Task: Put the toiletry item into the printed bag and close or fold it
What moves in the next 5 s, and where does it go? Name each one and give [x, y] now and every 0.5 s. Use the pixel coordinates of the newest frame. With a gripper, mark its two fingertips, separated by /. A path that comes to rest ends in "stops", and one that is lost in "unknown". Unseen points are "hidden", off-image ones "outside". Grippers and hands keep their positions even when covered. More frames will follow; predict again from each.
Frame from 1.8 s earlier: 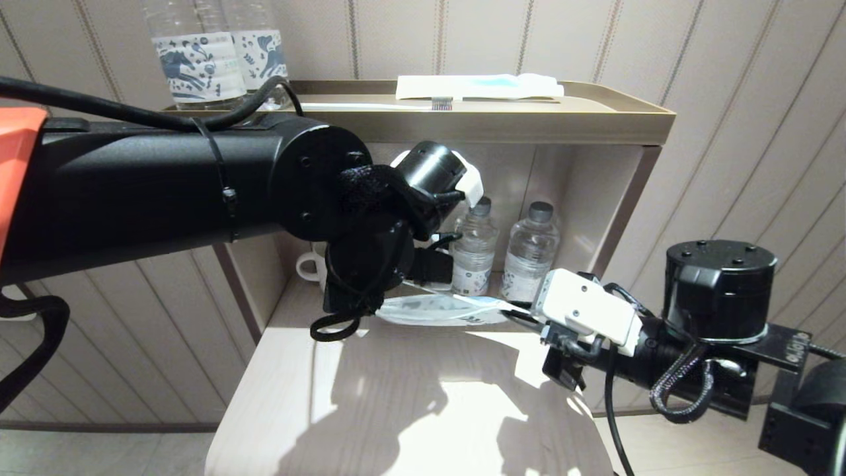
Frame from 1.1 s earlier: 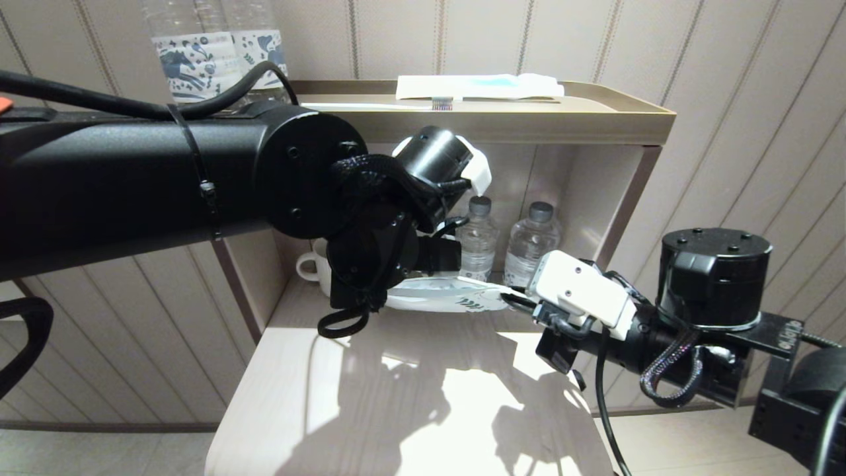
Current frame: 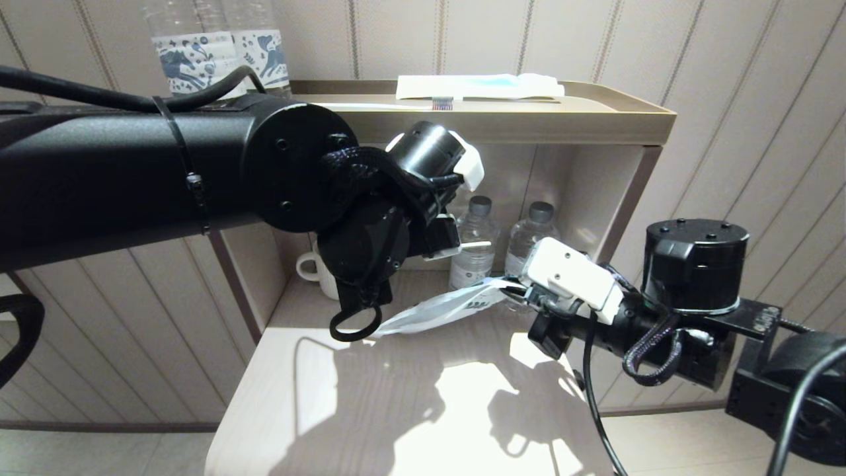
white toothbrush: [426, 255] [441, 248] [455, 242] [452, 253] [446, 268] [441, 282] [439, 287] [433, 290] [422, 298] [416, 313] [416, 314]
robot's left gripper: [358, 256]/[358, 258] [355, 281]/[357, 283] [392, 294]/[394, 296] [427, 304]/[429, 306] [415, 312]/[416, 313] [392, 323]/[394, 325] [391, 330]/[392, 332] [386, 325]/[387, 327] [372, 331]/[373, 332] stops

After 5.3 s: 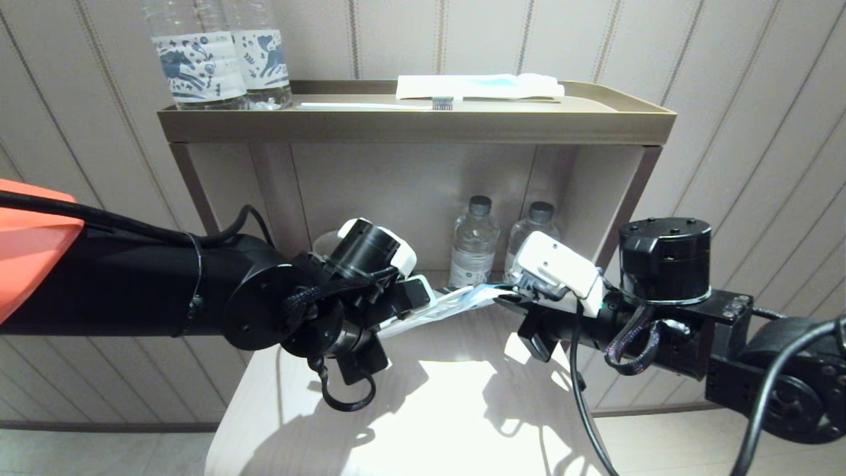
white printed bag: [442, 307] [444, 304] [444, 305] [443, 304] [436, 307] [426, 313] stops
white toothbrush: [416, 315] [416, 315] [416, 315] [415, 314] [409, 312] [399, 307] [398, 300] [400, 302] [407, 311] [416, 312] [417, 311]
robot's left gripper: [369, 334]/[370, 336] [364, 339]/[364, 341] [356, 338]/[356, 340] [357, 334]/[358, 335] [360, 322]/[361, 323] [350, 324]/[351, 325] [347, 308]/[348, 310] [348, 310]/[348, 312] [350, 322]/[350, 324] [358, 322]/[359, 324] [358, 317]/[358, 319]
robot's right gripper: [494, 294]/[496, 291] [494, 292]/[496, 290] [495, 293]/[496, 291] [494, 291]/[496, 289] [486, 298]/[488, 295] [478, 304]/[480, 301] stops

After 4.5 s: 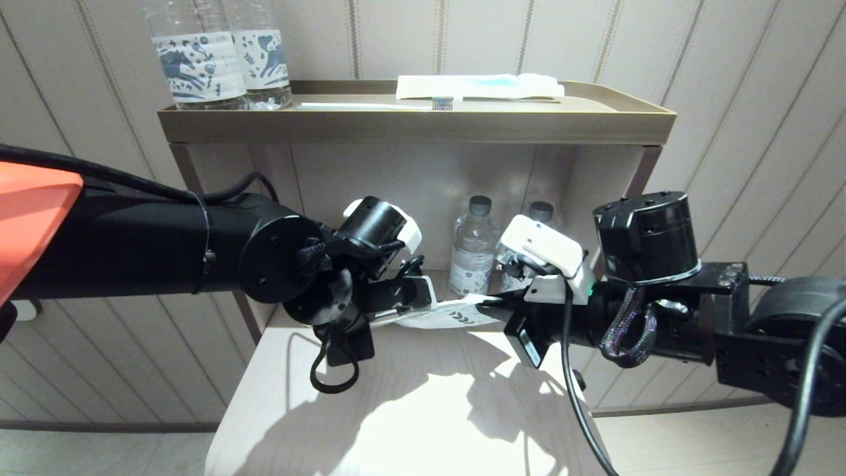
robot's left gripper: [359, 321]/[359, 323] [358, 317]/[358, 319] [354, 310]/[357, 324] [351, 291]/[361, 339] [333, 271]/[348, 331] [324, 267]/[341, 333] [299, 264]/[321, 333] [263, 282]/[299, 344] [263, 299]/[310, 348] [283, 299]/[339, 330] [305, 306]/[355, 335]

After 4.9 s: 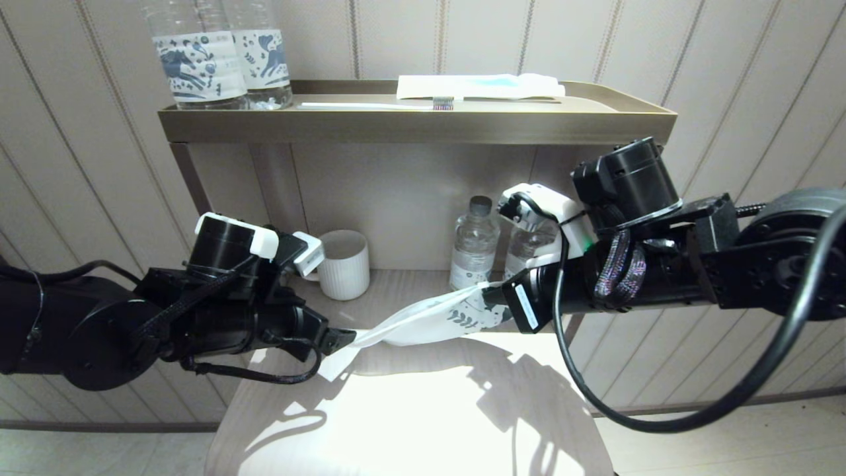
white printed bag: [422, 323] [424, 321] [425, 320] [428, 316] [437, 302] [447, 285] [454, 292] [449, 305] [441, 307] [435, 308] [429, 309]
robot's left gripper: [305, 304]/[357, 335] [302, 329]/[323, 341] [299, 332]/[300, 333] [290, 327]/[292, 327] [285, 350]/[287, 351] [285, 352]/[286, 352] [285, 352]/[287, 353] [298, 371]/[299, 372] [308, 398]/[309, 399] [317, 401]/[318, 402] [289, 380]/[315, 395]
robot's right gripper: [487, 295]/[489, 294] [487, 292]/[489, 291] [488, 291]/[490, 289] [485, 288]/[487, 287] [494, 259]/[496, 258] [511, 239]/[513, 238] [514, 245]/[516, 245] [506, 267]/[509, 267] [499, 260]/[501, 260] [489, 261]/[490, 261] [488, 254]/[490, 253]

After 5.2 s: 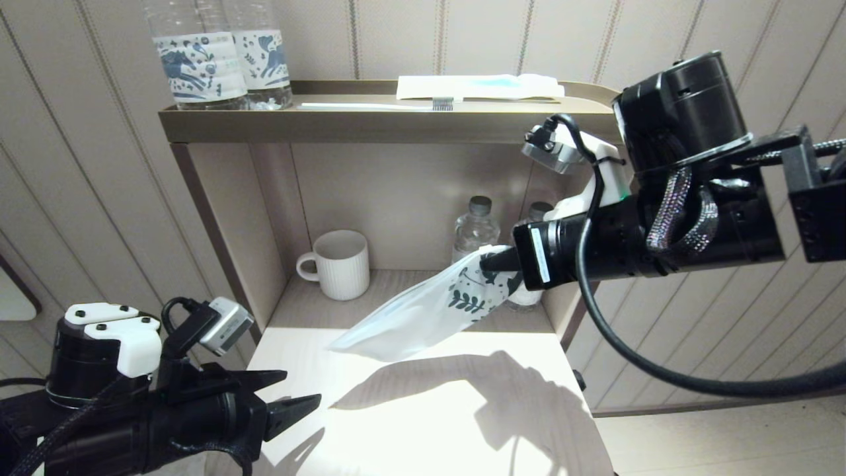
white printed bag: [427, 309] [409, 327] [391, 344] [376, 358] [376, 357] [376, 352] [374, 351] [376, 358] [379, 350] [382, 345] [386, 382]
robot's left gripper: [285, 378]/[320, 400] [301, 372]/[337, 415] [305, 380]/[340, 437] [312, 360]/[347, 418] [315, 363]/[351, 420] [318, 371]/[345, 413] [332, 387]/[334, 391] [329, 386]/[331, 389] [314, 387]/[316, 390] [328, 383]/[330, 386] [321, 428]/[322, 433]
robot's right gripper: [484, 263]/[486, 262] [455, 272]/[457, 272] [448, 278]/[450, 278] [439, 293]/[441, 292] [441, 286]/[443, 286] [440, 285]/[442, 285] [438, 288]/[440, 287] [448, 315]/[450, 315] [457, 323]/[466, 318] [449, 355]/[473, 322] [458, 371]/[476, 316]

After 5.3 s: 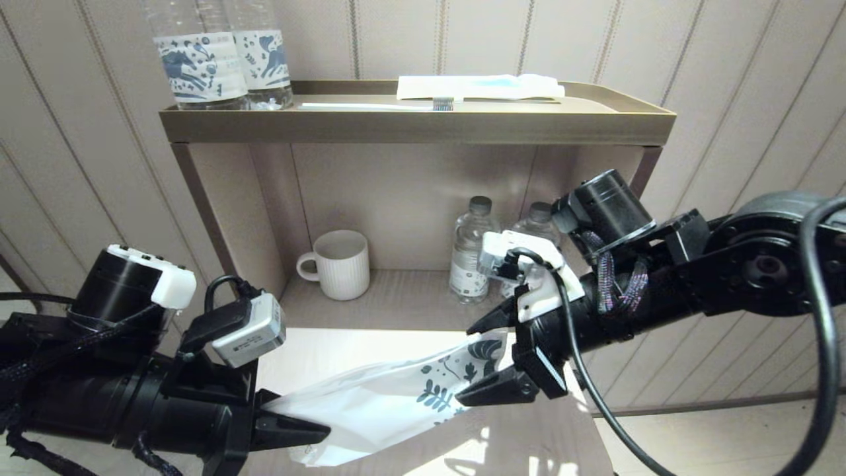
white printed bag: [387, 402] [391, 403] [388, 402] [386, 401] [386, 402] [385, 405] [384, 411] [380, 417] [374, 422] [361, 420] [348, 417]
robot's left gripper: [327, 427]/[328, 432] [330, 427]/[330, 432] [328, 425]/[328, 430] [325, 426]/[326, 431] [326, 427]/[326, 432] [325, 428]/[326, 433] [327, 426]/[328, 436] [326, 383]/[332, 446] [344, 332]/[360, 404] [376, 308]/[397, 393] [402, 291]/[435, 369]
robot's right gripper: [460, 397]/[471, 331] [469, 413]/[475, 339] [467, 419]/[472, 343] [460, 403]/[466, 330] [458, 389]/[464, 328] [459, 362]/[460, 359] [460, 365]/[460, 362] [459, 363]/[459, 361] [447, 363]/[447, 361] [430, 357]/[430, 355] [425, 352]/[426, 349]

